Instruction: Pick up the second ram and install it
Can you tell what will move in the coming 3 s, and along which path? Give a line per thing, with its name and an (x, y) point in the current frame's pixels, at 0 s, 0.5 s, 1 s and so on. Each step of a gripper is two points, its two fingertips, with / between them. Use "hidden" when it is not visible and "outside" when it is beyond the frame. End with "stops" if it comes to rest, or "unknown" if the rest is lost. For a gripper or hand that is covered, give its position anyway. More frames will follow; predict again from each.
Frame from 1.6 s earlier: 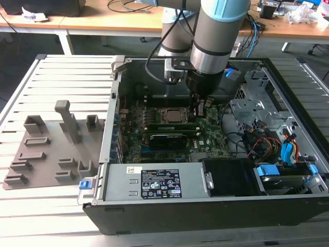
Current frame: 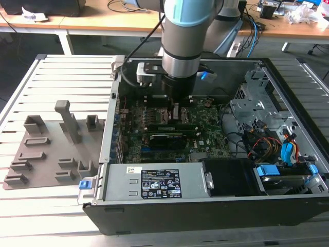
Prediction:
gripper: (168, 126)/(168, 127) (161, 127)/(161, 128) (161, 128)/(161, 129) (167, 126)/(167, 127) (172, 124)/(172, 124) (173, 113)/(173, 113) (174, 108)/(174, 108)

